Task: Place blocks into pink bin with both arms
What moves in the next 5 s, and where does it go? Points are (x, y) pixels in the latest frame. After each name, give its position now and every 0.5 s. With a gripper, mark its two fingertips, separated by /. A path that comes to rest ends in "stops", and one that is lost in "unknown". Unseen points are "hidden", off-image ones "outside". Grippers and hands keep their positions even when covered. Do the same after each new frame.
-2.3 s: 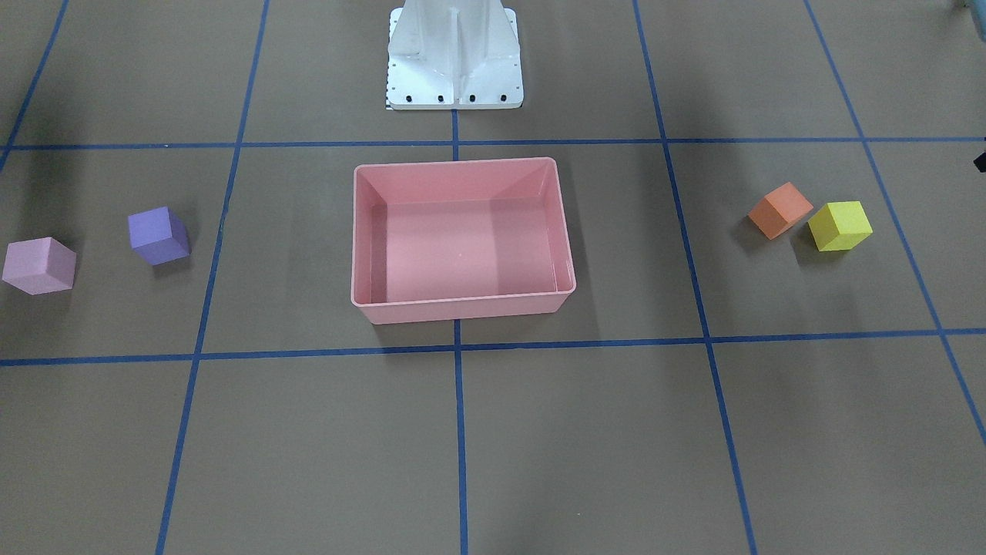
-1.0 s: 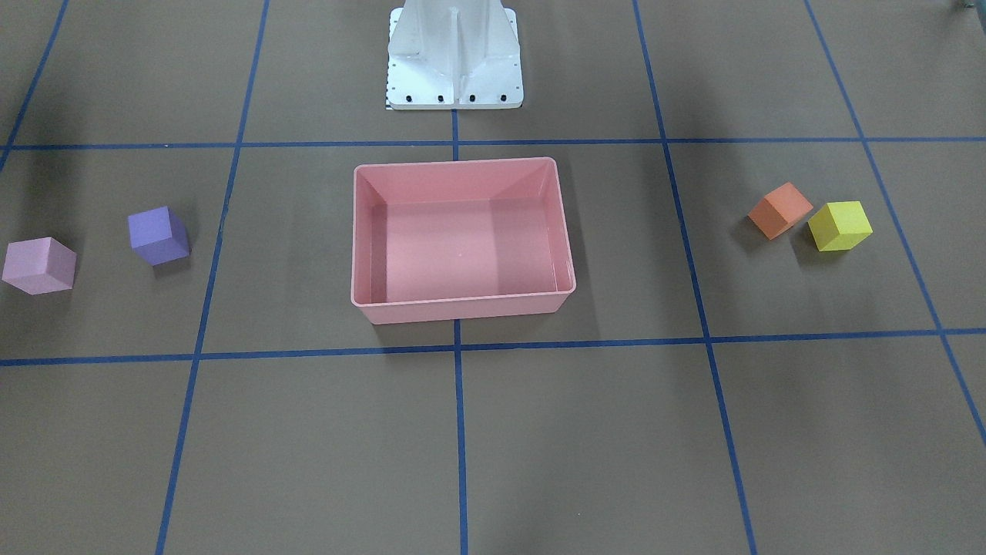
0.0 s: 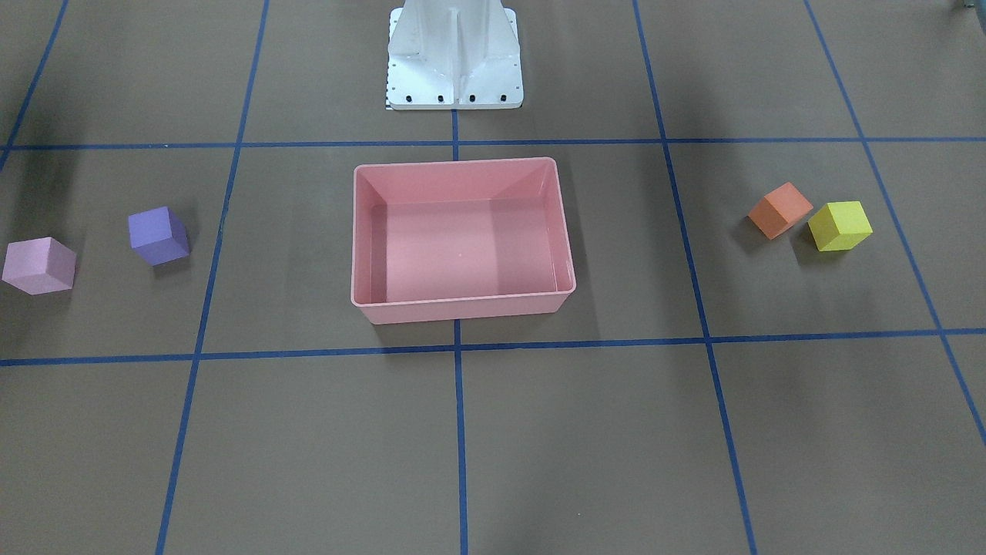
light pink block: (40, 265) (40, 265) (40, 265) (40, 265) (63, 268) (93, 272) (193, 254) (306, 230) (407, 212) (414, 228) (420, 245)
robot's left gripper: outside outside outside outside outside outside/(959, 171) (940, 188)/(894, 194) (906, 204)/(862, 211) (885, 215)/(840, 223) (861, 228)/(820, 236) (839, 231)/(813, 234)
robot's right gripper: outside outside (37, 249)/outside (56, 254)/outside (58, 264)/(19, 271) (104, 267)/(62, 273) (285, 232)/(247, 232) (400, 200)/(366, 200) (423, 210)/(391, 209) (426, 210)/(390, 210) (399, 199)/(341, 198)

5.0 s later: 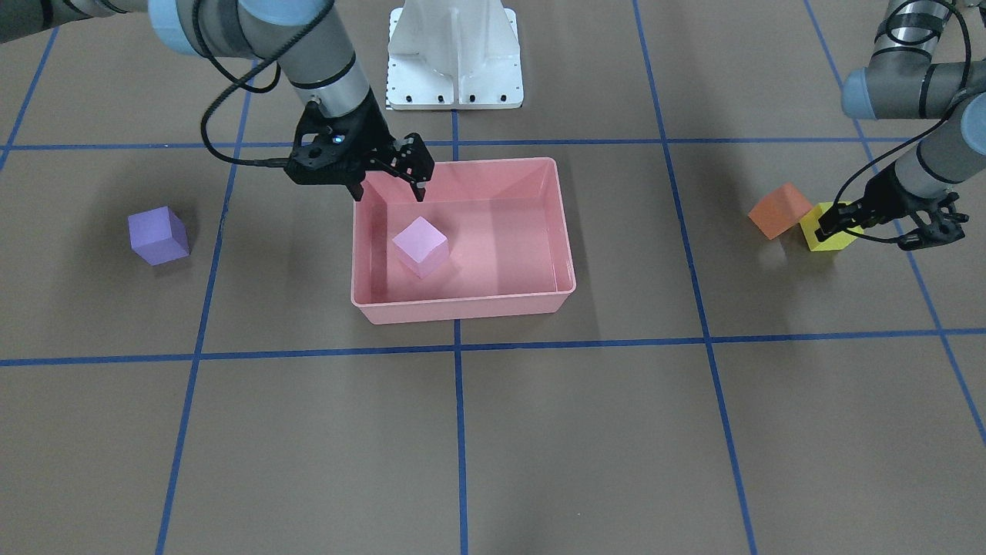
yellow block: (829, 227) (739, 229) (620, 234) (565, 248) (510, 263) (490, 268) stops
purple block: (159, 236) (159, 236) (159, 236) (159, 236) (159, 236) (156, 232) (174, 231) (210, 233) (245, 236) (353, 216) (474, 193)
orange block: (780, 210) (750, 208) stops
robot's left gripper: (838, 230)/(812, 234) (788, 248)/(762, 259) (586, 227)/(558, 242) (514, 233)/(485, 248) (508, 233)/(474, 249) (510, 231)/(469, 250) (509, 231)/(468, 250) (509, 231)/(467, 249) (622, 212)/(579, 224) (760, 175)/(716, 178) (797, 186)/(755, 190)
robot's right gripper: (392, 200)/(334, 198) (283, 211)/(223, 206) (203, 217)/(138, 215) (164, 233)/(100, 234) (190, 238)/(130, 244) (179, 229)/(120, 241) (168, 233)/(114, 244) (163, 236)/(123, 245) (237, 241)/(195, 247) (406, 204)/(367, 205) (490, 195)/(455, 196)

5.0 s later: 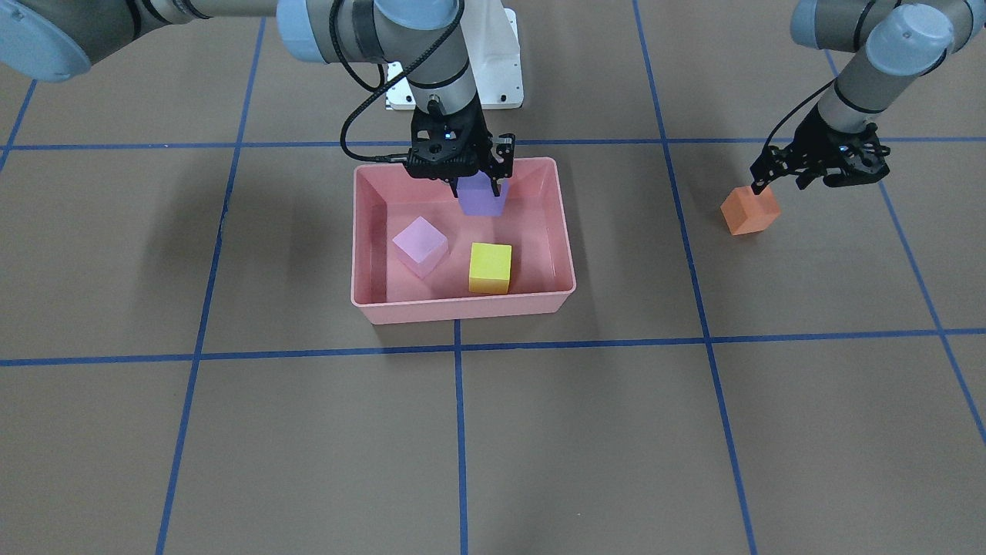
purple block: (482, 191) (500, 201) (518, 210) (532, 217) stops
orange block: (750, 208) (726, 206) (703, 204) (656, 200) (556, 196) (479, 213) (468, 211) (456, 209) stops
robot's left gripper: (795, 187)/(754, 192) (762, 204)/(723, 211) (756, 216)/(724, 222) (679, 209)/(651, 215) (573, 196)/(541, 207) (494, 216)/(462, 229) (508, 202)/(459, 221) (629, 168)/(576, 181) (836, 157)/(776, 160) outside/(969, 156) outside
robot's right gripper: (492, 196)/(457, 197) (508, 195)/(456, 197) (479, 186)/(424, 189) (364, 192)/(306, 193) (305, 194)/(246, 196) (297, 197)/(238, 198) (288, 200)/(228, 201) (192, 216)/(127, 216) outside outside outside

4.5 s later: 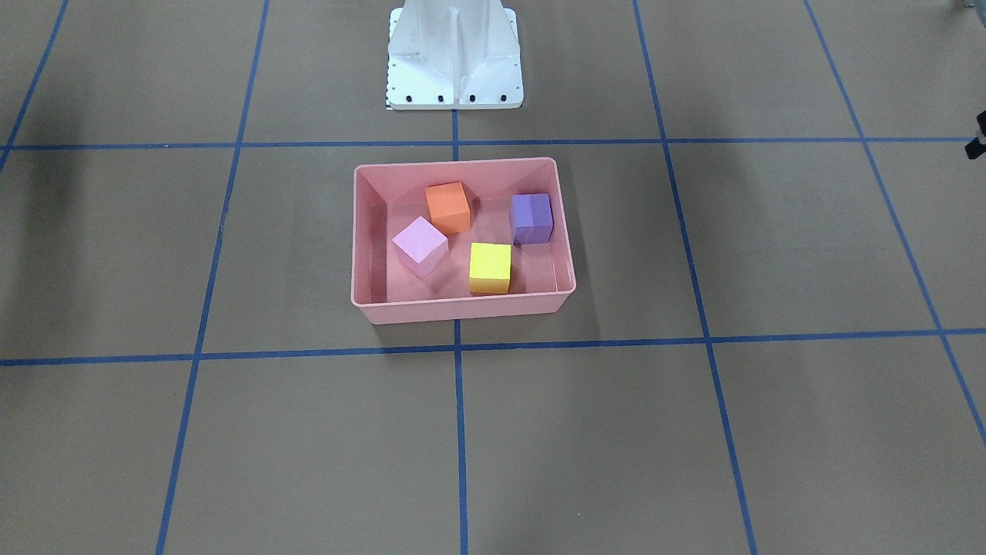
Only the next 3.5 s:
robot's left gripper: outside/(966, 156) outside outside outside stops

